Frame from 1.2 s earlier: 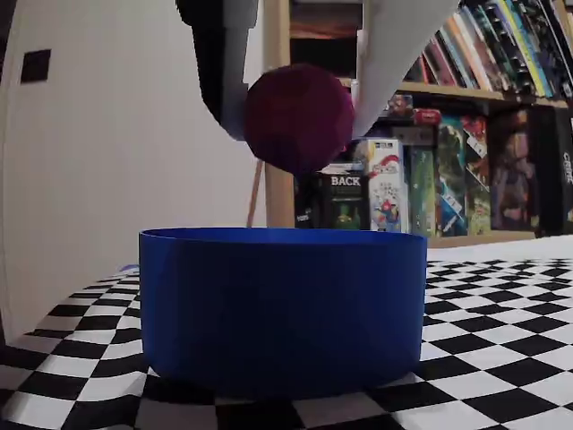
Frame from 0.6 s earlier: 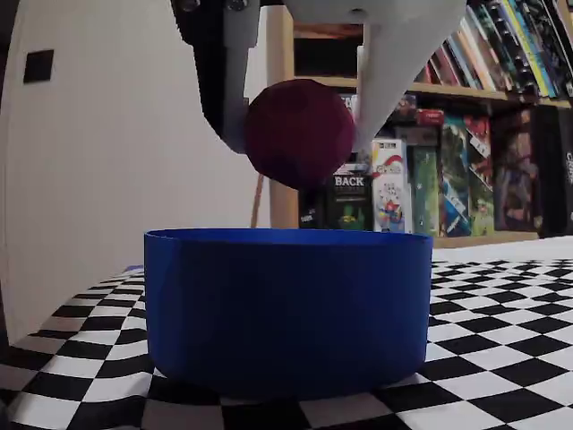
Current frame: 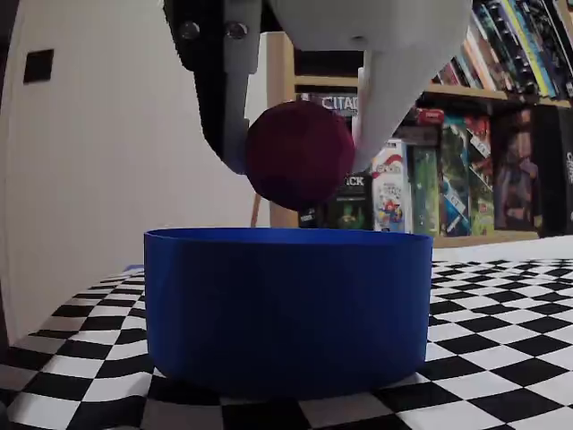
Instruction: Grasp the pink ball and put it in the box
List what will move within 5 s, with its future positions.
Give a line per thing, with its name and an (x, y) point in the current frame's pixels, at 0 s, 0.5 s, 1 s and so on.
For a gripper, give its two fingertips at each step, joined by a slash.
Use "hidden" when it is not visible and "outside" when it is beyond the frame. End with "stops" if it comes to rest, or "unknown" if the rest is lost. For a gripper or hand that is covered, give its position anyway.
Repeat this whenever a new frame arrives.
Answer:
gripper: (241, 170)/(355, 169) (242, 170)/(354, 169) (243, 169)/(354, 169) (244, 168)/(353, 168) (244, 168)/(353, 168) (201, 164)/(351, 168) (168, 160)/(350, 168) outside outside outside outside

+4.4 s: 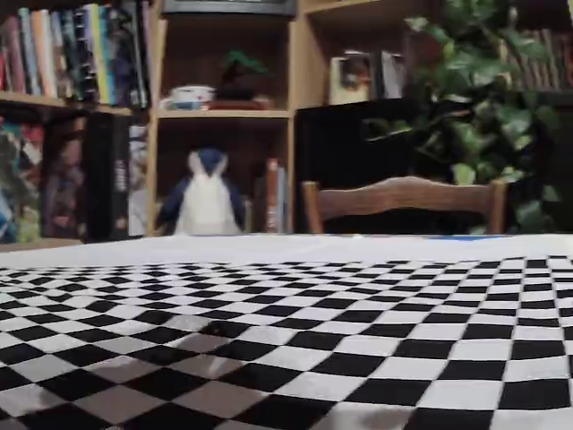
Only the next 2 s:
gripper: outside outside (326, 185)/(326, 175) (326, 216)/(326, 205) (326, 254)/(326, 242)

